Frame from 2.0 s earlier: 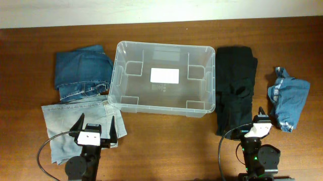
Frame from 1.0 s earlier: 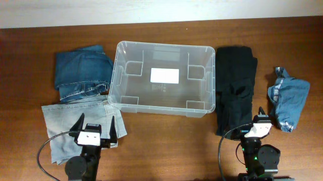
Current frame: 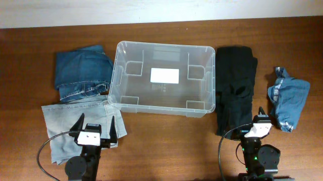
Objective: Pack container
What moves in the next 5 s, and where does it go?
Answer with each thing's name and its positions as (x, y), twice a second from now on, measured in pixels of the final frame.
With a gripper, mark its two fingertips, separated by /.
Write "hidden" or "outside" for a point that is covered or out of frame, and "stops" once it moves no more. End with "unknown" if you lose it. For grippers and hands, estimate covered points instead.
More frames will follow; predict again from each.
light blue folded jeans: (82, 128) (82, 128) (82, 128) (82, 128) (82, 128) (82, 128) (82, 128) (82, 128) (83, 128) (88, 127) (91, 127)
clear plastic bin: (163, 78) (163, 78) (163, 78) (163, 78) (163, 78) (163, 78) (163, 78) (163, 78) (164, 78) (167, 78) (172, 78)
robot's left gripper: (84, 114)/(112, 117) (84, 114)/(112, 117) (84, 114)/(112, 117) (84, 114)/(112, 117) (88, 111)/(116, 116) (60, 70)/(92, 69) (45, 79)/(69, 67) (37, 117)/(56, 102) (46, 127)/(61, 116) (64, 114)/(70, 109) (74, 113)/(74, 113)

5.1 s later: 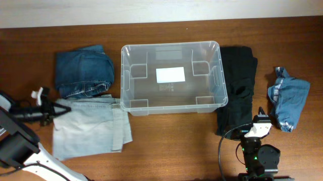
light blue folded jeans: (91, 127) (75, 67) (178, 49) (184, 55) (191, 68) (184, 77) (174, 79) (168, 81) stops
robot's left gripper: (72, 110)/(72, 110) (65, 45)/(66, 45) (174, 24)/(175, 24) (192, 37)/(193, 37) (201, 49)/(202, 49) (189, 55)/(190, 55) (156, 51)/(173, 50) (136, 52)/(160, 48) (152, 76)/(162, 80) (152, 94)/(157, 98) (159, 70)/(163, 74)

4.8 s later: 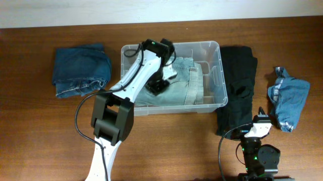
light blue folded jeans: (168, 81) (168, 82) (167, 88) stops
dark blue folded jeans: (81, 70) (81, 70) (81, 70) (81, 70) (81, 70) (81, 70) (81, 70) (81, 70) (84, 70) (87, 70) (91, 70)
clear plastic bin: (173, 78) (173, 78) (171, 82) stops
robot's left gripper: (153, 91)/(157, 95) (159, 69)/(164, 74) (152, 94)/(155, 99) (156, 81)/(159, 85) (145, 69)/(149, 74) (139, 74)/(144, 80) (87, 25)/(117, 36) (27, 80)/(46, 65) (55, 81)/(64, 68) (71, 74)/(71, 74) (71, 77)/(79, 66)

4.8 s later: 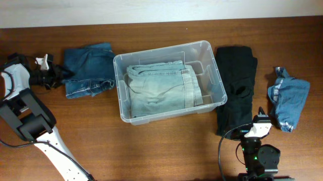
dark blue folded jeans: (89, 70) (92, 71) (96, 71) (96, 52) (126, 37) (190, 47) (197, 60) (197, 69) (192, 70) (181, 60) (169, 45)
robot's left gripper: (71, 79)/(76, 72) (74, 77)/(80, 68) (82, 75)/(82, 74) (71, 41)/(72, 40) (101, 18)/(103, 18) (181, 35)/(184, 35) (198, 56)/(202, 56) (194, 63)/(197, 63) (184, 62)/(187, 62) (175, 47)/(179, 48) (170, 48)/(174, 48)

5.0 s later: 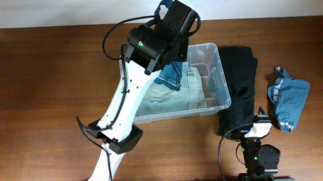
dark blue folded jeans: (169, 45) (164, 43) (160, 41) (160, 38) (171, 53) (185, 74) (190, 88) (181, 92) (180, 91) (176, 91) (176, 92)
robot's left gripper: (170, 48)/(174, 48) (171, 50)/(174, 50) (162, 44)/(166, 44) (161, 42)/(165, 42) (176, 50)/(179, 50) (206, 68)/(210, 69) (171, 90)/(174, 89) (131, 79)/(154, 71) (170, 94)/(179, 102) (162, 98)/(168, 106) (178, 74)/(190, 89)

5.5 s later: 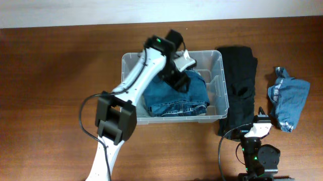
light blue folded jeans: (168, 93) (168, 93) (168, 93) (166, 91) (162, 88) (158, 85) stops
dark blue folded jeans: (175, 90) (175, 90) (175, 90) (173, 89) (168, 86) (164, 83) stops
clear plastic bin: (174, 87) (174, 87) (174, 87) (172, 86) (167, 83) (162, 79) stops
robot's left gripper: (175, 82)/(187, 91) (149, 61)/(161, 69) (109, 65)/(133, 69) (124, 73)/(130, 73) (122, 65)/(122, 65) (113, 57)/(115, 57) (89, 49)/(115, 47) (41, 51)/(74, 44) stops
robot's right gripper: (230, 109)/(256, 108) (230, 109)/(256, 108) (230, 109)/(256, 108) (230, 109)/(256, 108) (230, 109)/(256, 108) (230, 109)/(256, 108) (230, 109)/(256, 108) (229, 109)/(255, 108) (229, 107)/(254, 105) (227, 72)/(252, 76) (259, 59)/(278, 72)

